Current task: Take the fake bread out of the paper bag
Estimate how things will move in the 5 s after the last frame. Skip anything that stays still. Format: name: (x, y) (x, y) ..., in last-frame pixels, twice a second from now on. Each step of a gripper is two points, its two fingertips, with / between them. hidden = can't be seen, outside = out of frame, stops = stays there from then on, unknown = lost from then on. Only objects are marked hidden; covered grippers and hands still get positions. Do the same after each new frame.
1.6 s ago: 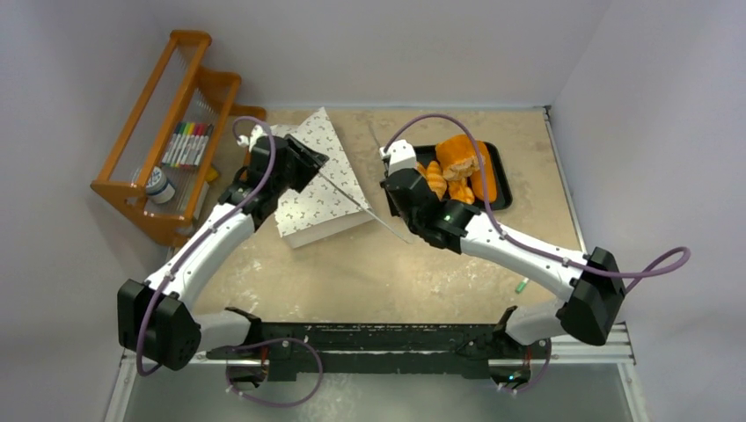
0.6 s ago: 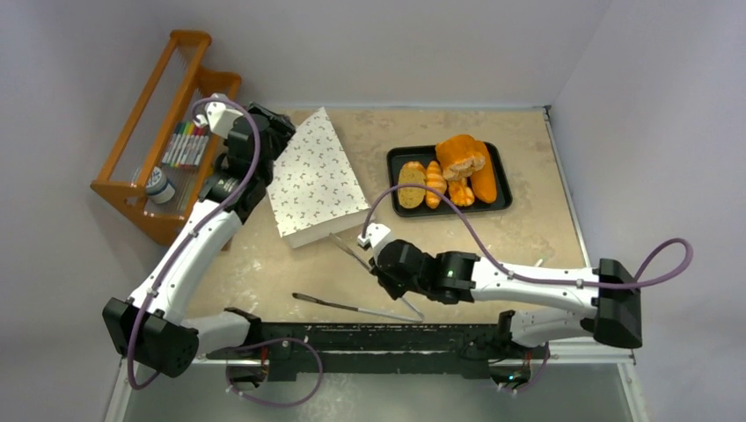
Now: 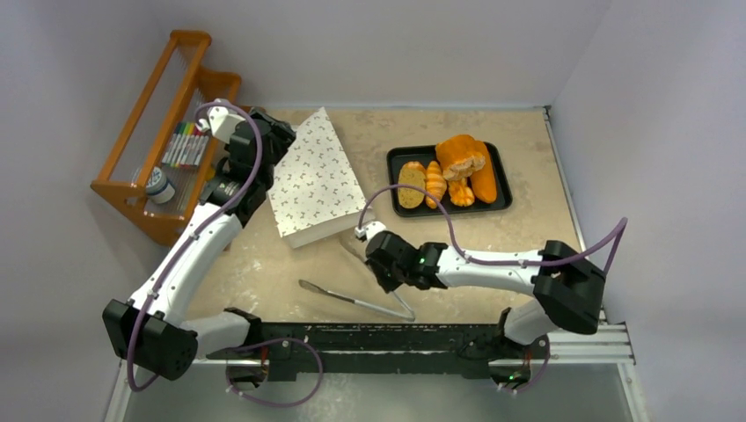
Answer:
metal tongs: (365, 288) (361, 268) (357, 247) (349, 234) (346, 219) (346, 219) (346, 219) (346, 219) (346, 218) (342, 213) (338, 208)
robot's left gripper: (273, 141)/(286, 125) (273, 144)/(287, 128) (275, 146)/(289, 130) (276, 144)/(290, 128) (278, 147)/(292, 131) (279, 147)/(292, 132) (279, 149)/(293, 134) (280, 151)/(293, 136) stops
robot's right gripper: (380, 280)/(380, 280) (379, 265)/(379, 265) (375, 246)/(375, 246) (368, 232)/(368, 232) (361, 219)/(368, 217) (348, 224)/(373, 216) (349, 246)/(377, 233) (346, 247)/(372, 235) (345, 240)/(365, 231) (338, 230)/(358, 222) (337, 219)/(356, 211)

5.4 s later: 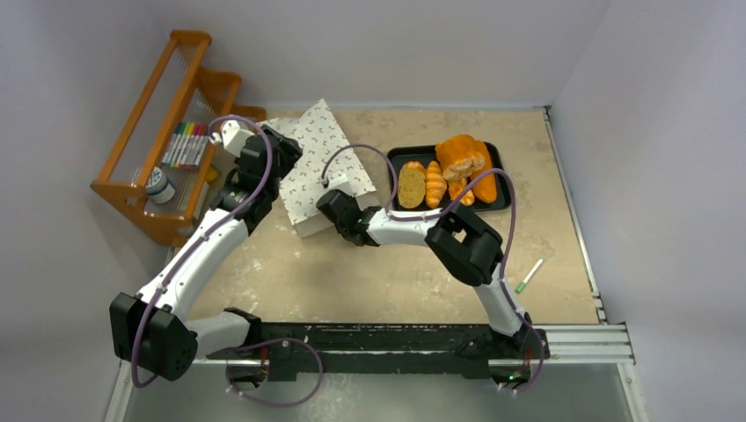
patterned white paper bag: (318, 170) (323, 176) (322, 186) (321, 183) (318, 175) (320, 177) stops
metal tongs: (335, 204) (336, 204) (335, 212) (336, 221) (341, 246) (366, 285) (382, 306) (372, 305) (389, 257) (410, 208) (417, 200)
large golden oval bread: hidden hidden hidden hidden (328, 216) (341, 247) (357, 265) (334, 261) (366, 209) (402, 157) (409, 153)
robot's left gripper: (281, 157)/(294, 142) (286, 161)/(300, 146) (298, 174)/(312, 161) (304, 170)/(316, 158) (294, 140)/(306, 126) (291, 131)/(303, 118) (289, 128)/(302, 115) (278, 128)/(291, 116) (275, 137)/(287, 124) (269, 129)/(281, 115) (270, 131)/(281, 117)
robot's right gripper: (345, 216)/(350, 214) (348, 220)/(357, 215) (348, 235)/(358, 229) (351, 239)/(362, 234) (358, 269)/(369, 263) (380, 308)/(392, 301) (398, 326)/(410, 319) (383, 323)/(396, 315) (380, 293)/(394, 287) (407, 225)/(421, 224) (424, 199)/(437, 200)

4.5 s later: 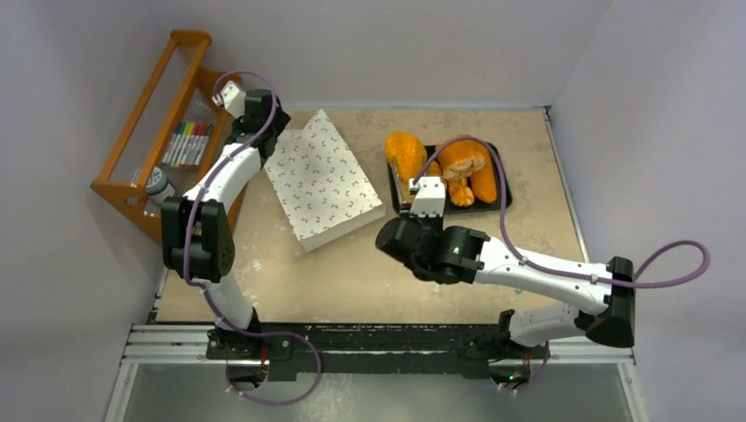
metal tongs: (414, 206) (418, 200) (421, 193) (425, 187) (428, 191) (431, 196) (433, 200) (434, 202) (431, 209) (428, 215) (421, 235)
large golden oval bread: (406, 156) (409, 152) (413, 148) (416, 145) (420, 151) (423, 158) (425, 162) stops
robot's right gripper: (411, 222)/(425, 222) (425, 199)/(438, 199) (424, 200)/(436, 200) (422, 201)/(434, 201) (423, 208)/(435, 209) (429, 212)/(442, 214) (429, 213)/(441, 214) (428, 214)/(442, 216) (427, 216)/(444, 219) (425, 222)/(442, 224) (416, 243)/(433, 245)

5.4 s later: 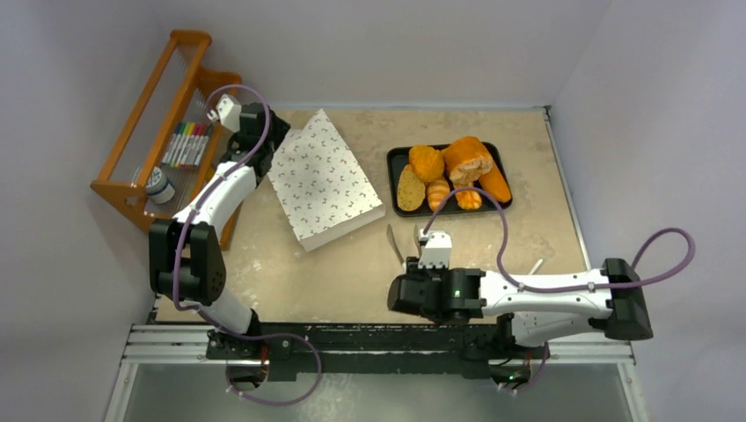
patterned white paper bag: (323, 182) (323, 182) (323, 182) (323, 182) (322, 180) (321, 177) (321, 167) (322, 171) (321, 171) (320, 168) (320, 162)
metal tongs: (411, 272) (392, 283) (377, 251) (365, 271) (366, 250) (360, 230) (353, 214) (349, 215) (344, 203) (340, 189) (338, 182)
robot's right gripper: (410, 282)/(426, 281) (393, 294)/(407, 292) (374, 262)/(386, 260) (368, 289)/(380, 285) (372, 276)/(383, 272) (365, 248)/(376, 243) (355, 223)/(366, 218) (353, 233)/(363, 229) (353, 216)/(364, 211) (343, 206)/(356, 200) (339, 195)/(353, 190)

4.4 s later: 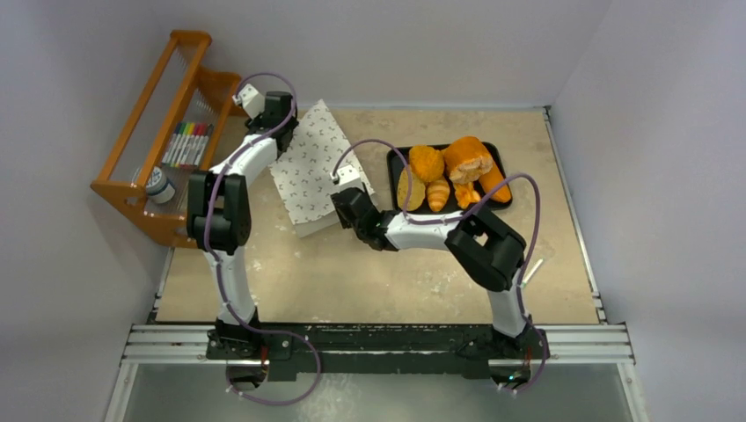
patterned white paper bag: (319, 169) (320, 163) (321, 157) (321, 151) (321, 150) (317, 155) (308, 169) (301, 181) (306, 183) stops
metal tongs: (340, 190) (339, 183) (337, 176) (334, 167) (333, 165) (341, 182) (340, 207) (338, 228) (349, 252) (362, 272) (360, 276)
robot's left gripper: (274, 135)/(286, 123) (273, 142)/(286, 131) (271, 140)/(283, 129) (272, 142)/(284, 130) (272, 143)/(284, 132) (271, 130)/(283, 118) (270, 133)/(282, 121) (283, 128)/(296, 116) (301, 128)/(313, 117) stops
robot's right gripper: (345, 209)/(358, 203) (338, 198)/(352, 192) (339, 191)/(353, 186) (336, 182)/(351, 178) (340, 180)/(342, 180) (350, 191)/(353, 190) (345, 235)/(348, 233) (348, 243)/(351, 242) (357, 264)/(360, 262) (373, 285)/(376, 283) (369, 291)/(376, 285)

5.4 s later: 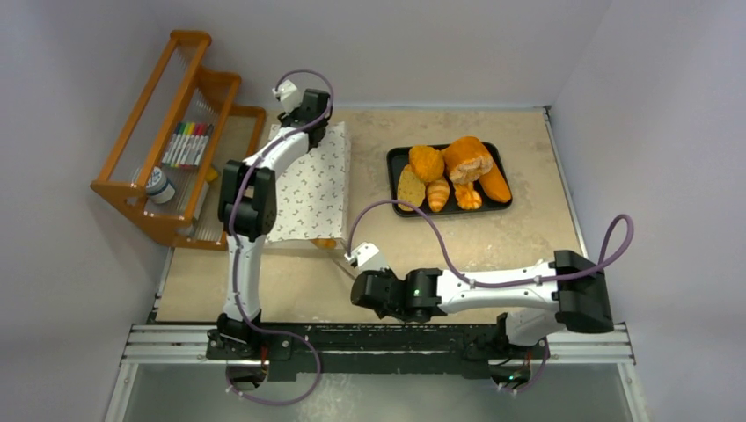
metal tongs: (358, 282) (355, 285) (352, 287) (352, 287) (352, 287) (351, 286) (345, 278) (339, 271) (345, 273) (364, 306) (378, 302)
small curved croissant: (324, 239) (325, 240) (325, 240) (325, 240) (325, 240) (325, 240) hidden hidden (312, 235) (318, 270) (333, 254)
robot's right gripper: (376, 299)/(385, 292) (374, 299)/(384, 291) (356, 296)/(368, 286) (349, 294)/(368, 279) (354, 304)/(374, 288) (349, 294)/(365, 282) (344, 284)/(357, 274) (337, 271)/(346, 265) (346, 272)/(350, 269) (362, 311)/(365, 306) (379, 315)/(382, 309)

